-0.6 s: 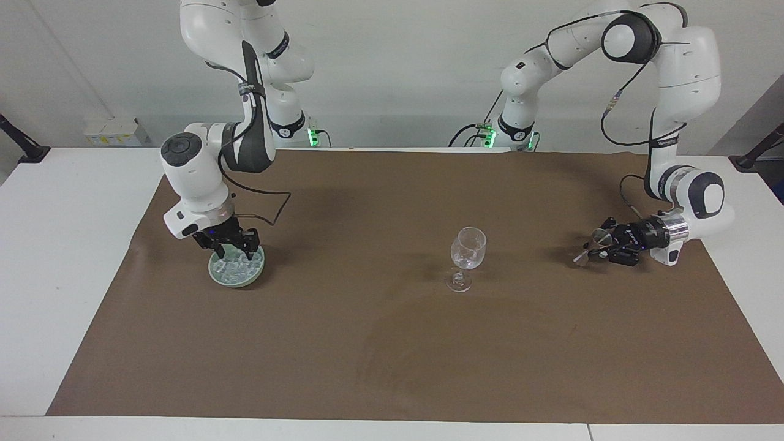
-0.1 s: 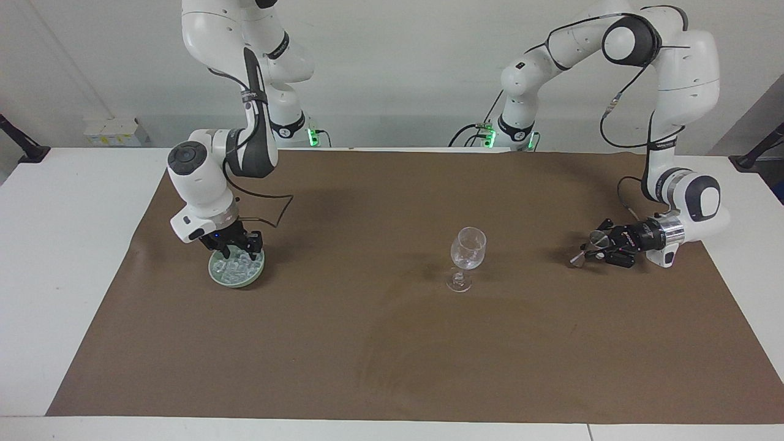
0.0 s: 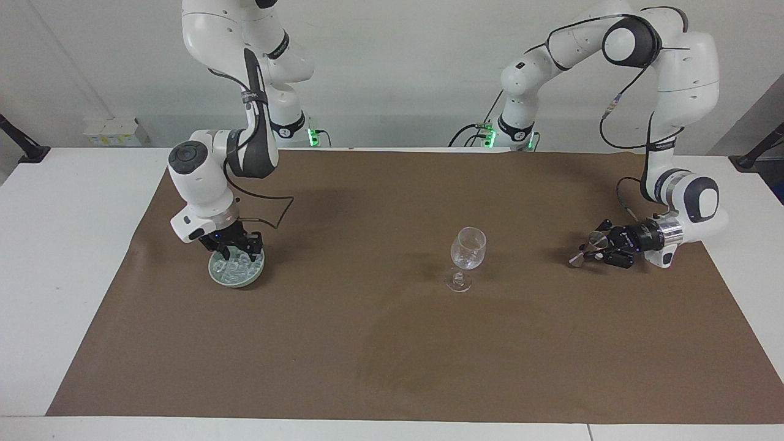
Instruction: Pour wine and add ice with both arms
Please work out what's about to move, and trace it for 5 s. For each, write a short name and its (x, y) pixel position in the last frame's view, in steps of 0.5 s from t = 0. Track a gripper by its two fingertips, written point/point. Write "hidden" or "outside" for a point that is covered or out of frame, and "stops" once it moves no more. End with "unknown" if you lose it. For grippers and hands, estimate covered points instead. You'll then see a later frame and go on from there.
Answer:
clear ice cube: (241, 258) (241, 258) (241, 257) (248, 250) (311, 244) (403, 230) (447, 224) (467, 221) (467, 223) (468, 228) (469, 237)
left gripper: (228, 258)/(254, 260) (232, 259)/(250, 260) (235, 258)/(247, 260) (241, 250)/(252, 252) (306, 243)/(317, 242) (399, 230)/(410, 228) (441, 224)/(452, 221) (461, 221)/(472, 218) (462, 223)/(473, 220) (462, 228)/(474, 225) (462, 233)/(476, 229)
right gripper: (582, 246)/(584, 256) (581, 248)/(583, 257) (580, 249)/(582, 258) (582, 249)/(584, 258) (581, 249)/(584, 258) (578, 248)/(583, 261) (578, 243)/(590, 267) (587, 236)/(601, 269) (608, 228)/(619, 261) (623, 219)/(625, 248) (630, 211)/(622, 233)

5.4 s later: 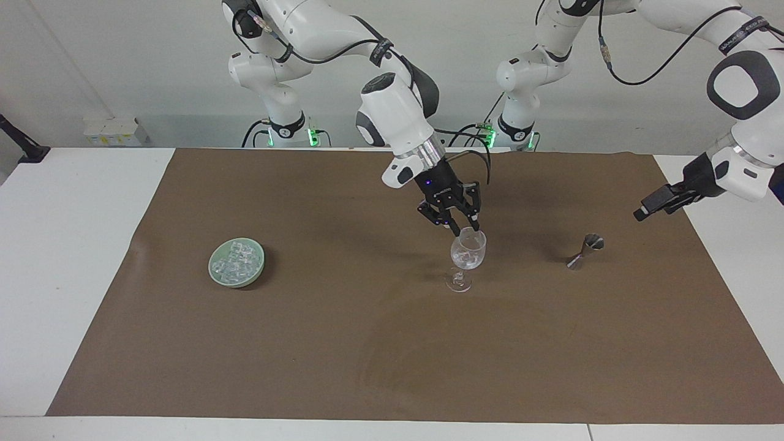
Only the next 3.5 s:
left gripper: (458, 235)/(478, 229) (398, 241)/(438, 234) (312, 210)/(351, 212) (241, 151)/(283, 157) (217, 132)/(264, 137) (206, 130)/(252, 134) (192, 133)/(240, 138) (195, 136)/(244, 142)
right gripper: (641, 203)/(637, 219) (628, 200)/(667, 197) (618, 181)/(663, 179) (616, 180)/(662, 177) (617, 179)/(663, 176) (614, 176)/(659, 175) (611, 175)/(654, 173) (608, 174)/(650, 173)

